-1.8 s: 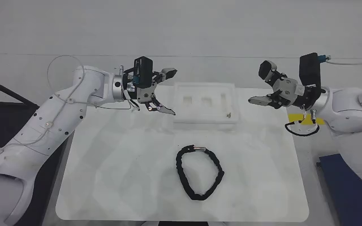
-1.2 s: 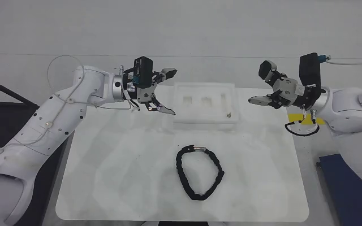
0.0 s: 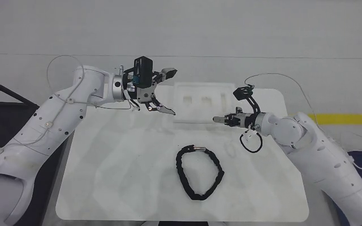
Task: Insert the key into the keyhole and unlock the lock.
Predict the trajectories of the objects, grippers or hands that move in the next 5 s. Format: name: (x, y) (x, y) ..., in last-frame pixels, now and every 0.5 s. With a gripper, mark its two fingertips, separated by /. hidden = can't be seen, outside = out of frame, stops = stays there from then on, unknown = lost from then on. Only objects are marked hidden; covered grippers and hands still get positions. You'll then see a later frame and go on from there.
small metal key: hidden hidden hidden hidden hidden (228, 115) (229, 113) (236, 107) (245, 99) (253, 95) (257, 95)
robot's right gripper: (213, 119)/(233, 113) (211, 117)/(230, 114) (214, 116)/(235, 113) (216, 115)/(235, 115) (221, 114)/(232, 114) (224, 115)/(230, 116) (229, 113)/(230, 113) (230, 111)/(230, 111) (236, 106)/(236, 106) (257, 96)/(257, 96) (260, 95)/(259, 95)

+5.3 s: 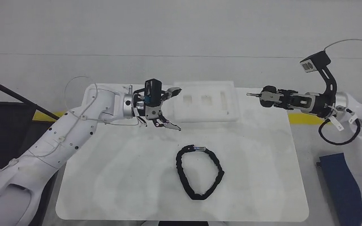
small metal key: (257, 95) (257, 95) (257, 95) (257, 95) (257, 95) (257, 95) (257, 95) (257, 95) (258, 102) (258, 109) (259, 115)
black chain lock: (200, 172) (200, 172) (200, 172) (200, 172) (200, 172) (200, 172) (200, 172) (200, 172) (203, 164) (207, 156) (211, 147)
robot's left gripper: (180, 89)/(180, 131) (188, 113)/(186, 151) (191, 127)/(188, 162) (192, 128)/(189, 162) (195, 130)/(192, 164) (198, 134)/(195, 160) (200, 138)/(198, 157) (201, 141)/(199, 156) (202, 146)/(202, 147) (209, 133)/(208, 134) (220, 129)/(220, 130)
robot's right gripper: (260, 95)/(259, 95) (260, 95)/(259, 95) (260, 95)/(259, 95) (260, 95)/(259, 95) (260, 95)/(259, 95) (260, 95)/(259, 95) (260, 95)/(259, 95) (260, 95)/(259, 95) (260, 95)/(259, 95) (257, 97)/(257, 97) (262, 115)/(262, 115)

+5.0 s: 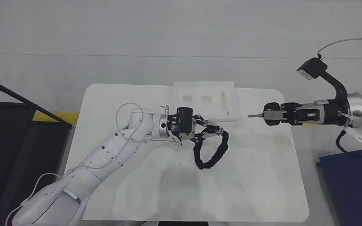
small metal key: (259, 115) (264, 115) (268, 114) (269, 117) (269, 120) (269, 122) (269, 122) (269, 123) (269, 123) (268, 123) (265, 124)
black chain lock: (211, 147) (222, 136) (233, 124) (236, 125) (236, 128) (237, 130) (239, 131) (241, 132) stops
robot's left gripper: (220, 129)/(220, 130) (233, 121)/(233, 122) (247, 111)/(247, 112) (248, 110)/(249, 111) (249, 115)/(249, 116) (252, 117)/(252, 118) (255, 120)/(255, 121) stops
robot's right gripper: (262, 115)/(262, 115) (271, 111)/(271, 111) (272, 114)/(272, 114) (272, 114)/(272, 114) (271, 119)/(271, 119) (270, 125)/(270, 125) (269, 124)/(269, 124) (269, 122)/(270, 122) (270, 122)/(271, 122) (268, 122)/(268, 122) (264, 123)/(265, 123)

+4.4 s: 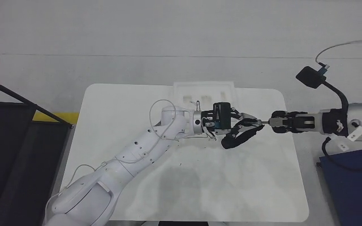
small metal key: (268, 123) (265, 123) (262, 124) (259, 121) (257, 118) (256, 116) (254, 117) (253, 119) (252, 121) (251, 124) (251, 128)
black chain lock: (242, 134) (242, 134) (242, 135) (242, 135) (239, 136) (232, 137) (229, 138) (227, 138) (225, 138) (224, 140) (223, 141)
robot's left gripper: (257, 121)/(257, 122) (257, 121)/(257, 122) (257, 122)/(257, 124) (257, 123)/(257, 124) (254, 118)/(254, 120) (247, 122)/(247, 123) (237, 120)/(237, 121) (235, 121)/(235, 122) (239, 123)/(239, 124) (240, 126)/(240, 127) (241, 132)/(241, 133)
robot's right gripper: (268, 122)/(269, 122) (265, 123)/(266, 123) (263, 124)/(263, 124) (259, 123)/(260, 123) (255, 119)/(272, 108) (273, 131)/(279, 104) (274, 138)/(276, 110) (257, 157)/(264, 109) (249, 163)/(259, 115) (248, 172)/(253, 124) (253, 158)/(261, 111)

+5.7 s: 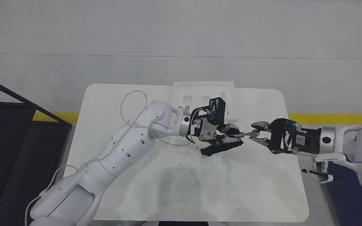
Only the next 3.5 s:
small metal key: (251, 134) (251, 137) (251, 141) (244, 137) (228, 147) (219, 157) (217, 160) (217, 160)
black chain lock: (223, 144) (223, 145) (223, 148) (223, 153) (217, 155) stops
robot's left gripper: (239, 136)/(239, 137) (240, 137)/(240, 139) (242, 141)/(242, 142) (230, 137)/(230, 138) (212, 145)/(212, 146) (211, 135)/(212, 161) (207, 92)/(207, 134) (174, 65)/(178, 111)
robot's right gripper: (250, 136)/(251, 129) (249, 140)/(250, 133) (249, 142)/(250, 141) (247, 143)/(253, 129) (265, 142)/(274, 111) (265, 148)/(271, 115) (260, 135)/(267, 93) (263, 118)/(275, 78)

